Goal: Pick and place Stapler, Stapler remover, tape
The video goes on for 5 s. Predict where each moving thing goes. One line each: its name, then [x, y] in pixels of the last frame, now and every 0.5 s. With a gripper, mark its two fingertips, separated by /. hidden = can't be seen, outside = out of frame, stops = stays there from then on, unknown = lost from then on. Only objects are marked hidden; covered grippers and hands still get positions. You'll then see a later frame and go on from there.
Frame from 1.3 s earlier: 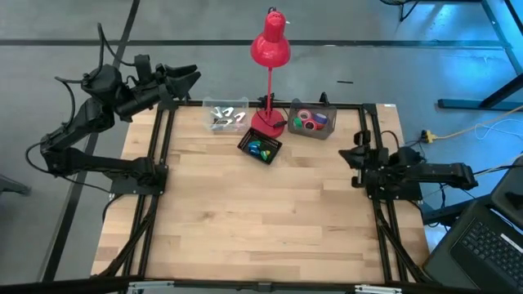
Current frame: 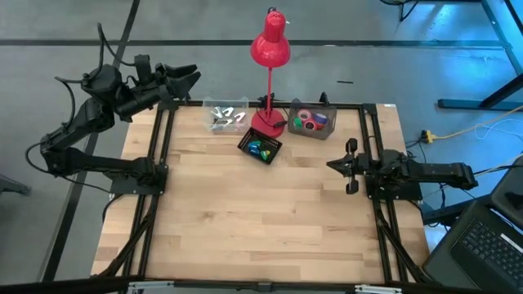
robot's left gripper: [197, 67]/[201, 73] [202, 116]/[200, 134] [191, 132]/[189, 149] [187, 143]/[185, 159] [198, 152]/[195, 168] [199, 153]/[196, 168] [203, 155]/[200, 170] [209, 162]/[206, 176] stops

